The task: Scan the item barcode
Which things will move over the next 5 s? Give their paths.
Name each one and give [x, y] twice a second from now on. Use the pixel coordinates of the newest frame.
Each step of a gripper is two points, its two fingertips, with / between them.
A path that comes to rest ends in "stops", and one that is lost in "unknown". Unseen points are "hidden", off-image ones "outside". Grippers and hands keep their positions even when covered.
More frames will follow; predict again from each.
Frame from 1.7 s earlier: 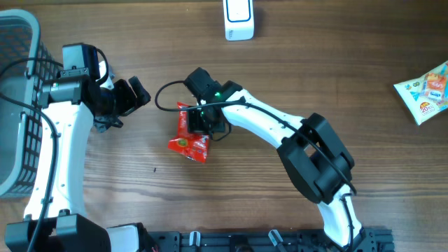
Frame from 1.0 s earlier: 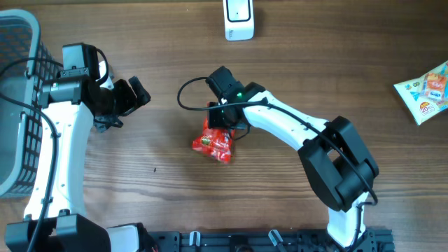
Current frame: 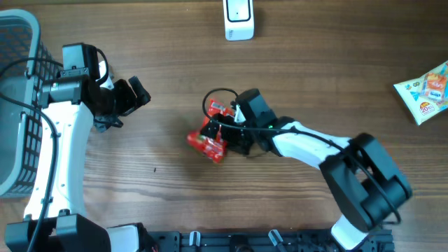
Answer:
red candy packet: [213, 132] [220, 141] [228, 151] [231, 153] [236, 150] [248, 135] [252, 132] [256, 132] [253, 110] [246, 81] [256, 62]
robot's left gripper: [119, 116]/[149, 98] [119, 116]/[149, 98] [118, 111]/[148, 93] [203, 140]/[230, 134] [226, 158]/[232, 156] [244, 134]/[244, 134] [242, 131]/[242, 131] [243, 137]/[245, 130] [192, 149]/[216, 133] [157, 115]/[185, 102] [145, 113]/[174, 101]
robot's right gripper: [202, 133]/[224, 145] [213, 140]/[213, 140] [238, 162]/[243, 162] [246, 143]/[270, 145] [274, 136]/[295, 144] [265, 121]/[281, 129] [242, 116]/[249, 128] [251, 120]/[252, 121] [250, 98]/[251, 98] [249, 77]/[250, 76] [252, 66]/[253, 64]

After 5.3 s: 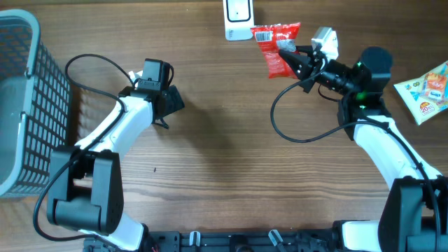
red candy packet: [278, 49] [278, 41] [267, 8] [338, 42] [409, 76] [436, 91] hidden [435, 92] stops
robot's right gripper: [281, 51]/[282, 49] [278, 39]/[280, 38] outside [246, 5]/[246, 3] outside [391, 46]/[413, 40] [373, 15]/[416, 24] [316, 121]/[349, 133] [305, 125]/[336, 137] [299, 140]/[329, 136] [302, 139]/[333, 130]

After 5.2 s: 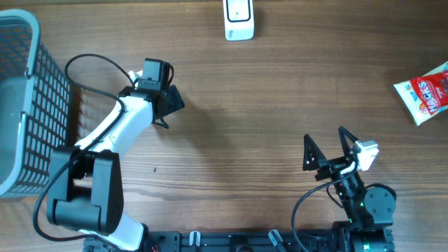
robot's left gripper: [144, 113]/[174, 100] [144, 113]/[174, 100] [144, 113]/[174, 100] [144, 113]/[174, 100] [144, 113]/[174, 101] [153, 102]/[186, 101] [145, 130]/[179, 136] [129, 131]/[166, 137] [117, 133]/[155, 134] [108, 136]/[146, 132] [108, 135]/[147, 133]
robot's right gripper: [307, 135]/[339, 128] [319, 130]/[352, 127] [328, 128]/[368, 127] stops

